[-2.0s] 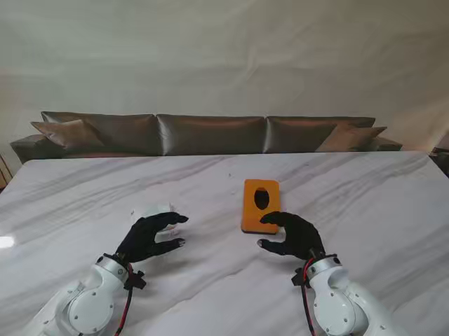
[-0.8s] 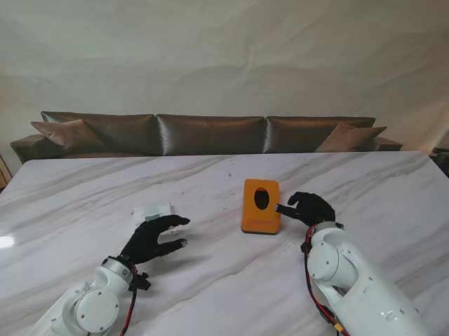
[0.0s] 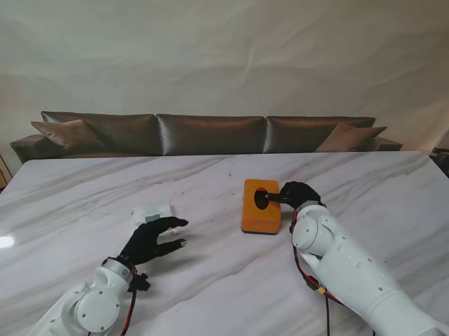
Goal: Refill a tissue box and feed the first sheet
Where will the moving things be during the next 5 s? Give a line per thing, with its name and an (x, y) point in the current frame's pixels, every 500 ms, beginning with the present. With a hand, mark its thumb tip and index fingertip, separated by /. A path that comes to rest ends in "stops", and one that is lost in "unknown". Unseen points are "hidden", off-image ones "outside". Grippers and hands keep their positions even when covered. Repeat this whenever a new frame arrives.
orange tissue box cover: (261, 206) (256, 208) (250, 211) (241, 218) (233, 225) (226, 231) (224, 233) (220, 235) (220, 245) stops
black tissue box base: (260, 212) (256, 215) (250, 218) (241, 225) (232, 232) (226, 238) (224, 239) (220, 242) (220, 251) stops
right robot hand: (266, 196)/(280, 194) (261, 199)/(270, 191) (254, 202)/(259, 188) (242, 209)/(243, 193) (232, 215)/(230, 198) (224, 220)/(220, 201) (216, 220)/(214, 201) (206, 223)/(203, 204) (205, 233)/(199, 211) (210, 226)/(207, 200) (213, 240)/(212, 213)

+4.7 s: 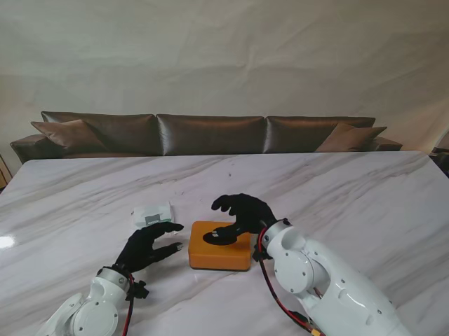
orange tissue box cover: (220, 245) (220, 245) (220, 245) (220, 245) (220, 246) (220, 242) (226, 228) (239, 224) (243, 226) (236, 231) (229, 235)
black tissue box base: (220, 251) (220, 251) (220, 251) (220, 251) (220, 252) (219, 248) (223, 235) (233, 230) (234, 230) (226, 233) (217, 236)
left robot hand: (182, 246)/(183, 228) (182, 248)/(183, 229) (182, 250)/(184, 231) (183, 250)/(186, 231) (183, 251)/(185, 231) (180, 254)/(182, 234) (185, 257)/(185, 231) (200, 258)/(199, 222) (214, 251)/(210, 215) (220, 249)/(213, 213) (218, 249)/(210, 216)
right robot hand: (213, 234)/(213, 208) (212, 246)/(212, 219) (211, 258)/(212, 229) (213, 266)/(213, 233) (216, 269)/(214, 236) (218, 262)/(215, 232) (224, 251)/(224, 220) (235, 244)/(244, 214) (235, 244)/(250, 217) (226, 248)/(247, 223) (217, 252)/(241, 228)

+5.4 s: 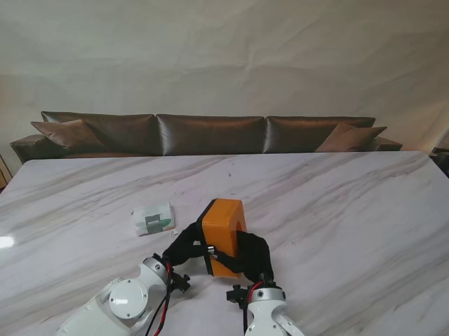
orange tissue box cover: (224, 238) (222, 238) (219, 238) (217, 237) (215, 237) (214, 238) (213, 239) (215, 240) (220, 241) (227, 241) (243, 236)
black tissue box base: (210, 237) (207, 236) (205, 236) (203, 236) (201, 236) (200, 238) (198, 239) (198, 241) (200, 242) (201, 244) (198, 247)
left robot hand: (213, 250)/(206, 220) (209, 249)/(205, 221) (206, 249)/(204, 222) (207, 247)/(202, 221) (208, 246)/(200, 221) (208, 246)/(199, 222) (209, 247)/(199, 223) (209, 247)/(199, 224) (211, 250)/(201, 224) (212, 253)/(202, 223) (209, 260)/(201, 226)
right robot hand: (213, 255)/(238, 232) (208, 254)/(235, 234) (204, 254)/(232, 234) (202, 253)/(230, 233) (200, 253)/(229, 231) (199, 254)/(228, 231) (200, 256)/(229, 231) (202, 257)/(231, 231) (205, 258)/(234, 232) (210, 259)/(240, 234) (225, 255)/(256, 233)

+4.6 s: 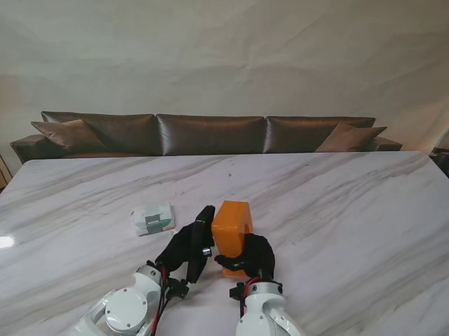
orange tissue box cover: (233, 239) (246, 235) (258, 231) (263, 230) (266, 231) (269, 229) (274, 225) (274, 225) (272, 224) (263, 221) (252, 220)
black tissue box base: (201, 244) (197, 248) (196, 253) (202, 259) (210, 268) (215, 275) (220, 281) (223, 286) (226, 290) stops
left robot hand: (210, 252)/(201, 224) (209, 262)/(201, 226) (208, 273)/(203, 229) (210, 284)/(210, 234) (218, 296)/(220, 243) (221, 305)/(228, 252) (223, 311)/(234, 260) (224, 306)/(235, 255) (225, 300)/(234, 248) (222, 285)/(224, 238) (225, 276)/(222, 228)
right robot hand: (216, 258)/(246, 235) (228, 254)/(259, 232) (239, 251)/(270, 230) (243, 249)/(274, 230) (246, 251)/(277, 231) (250, 249)/(281, 229) (254, 245)/(286, 225) (254, 244)/(286, 224) (251, 243)/(284, 223) (240, 237)/(277, 220) (229, 233)/(267, 219)

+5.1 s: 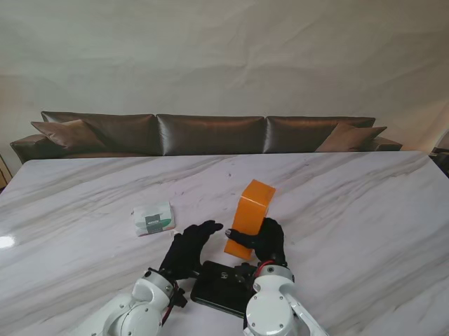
orange tissue box cover: (250, 220) (241, 225) (241, 224) (237, 223) (234, 223) (233, 223) (232, 222) (231, 221) (229, 218) (228, 213) (223, 203)
left robot hand: (225, 275)/(222, 226) (229, 269)/(229, 221) (232, 263)/(229, 223) (227, 259)/(221, 224) (222, 255)/(214, 222) (219, 253)/(211, 220) (220, 250)/(208, 219) (221, 248)/(206, 218) (221, 245)/(204, 215) (221, 241)/(202, 212) (216, 234)/(197, 207)
right robot hand: (227, 232)/(265, 219) (220, 233)/(257, 224) (217, 231)/(254, 226) (218, 229)/(250, 227) (217, 230)/(246, 227) (218, 233)/(244, 227) (220, 232)/(242, 227) (221, 230)/(240, 226) (222, 232)/(236, 224) (225, 238)/(231, 221) (231, 242)/(226, 216)

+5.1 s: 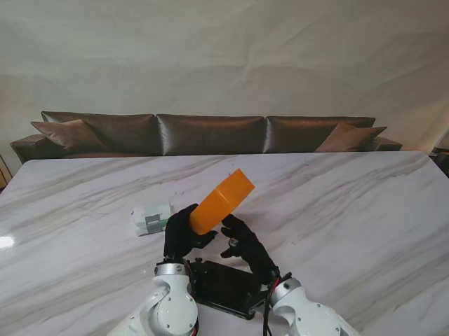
orange tissue box cover: (222, 202) (224, 200) (235, 200) (238, 211) (236, 215) (235, 217) (235, 222) stops
left robot hand: (215, 233)/(196, 206) (210, 228)/(200, 200) (216, 222)/(215, 192) (215, 228)/(220, 200) (217, 232)/(221, 205) (221, 236)/(221, 210) (224, 238)/(221, 213) (226, 234)/(219, 213) (202, 226)/(195, 202) (178, 226)/(169, 195) (172, 232)/(161, 197)
right robot hand: (232, 242)/(224, 216) (248, 242)/(246, 213) (262, 242)/(266, 213) (267, 243)/(271, 215) (267, 243)/(271, 216) (267, 244)/(270, 217) (266, 243)/(270, 218) (265, 243)/(268, 218) (263, 242)/(266, 217) (258, 241)/(261, 217) (254, 241)/(257, 217)

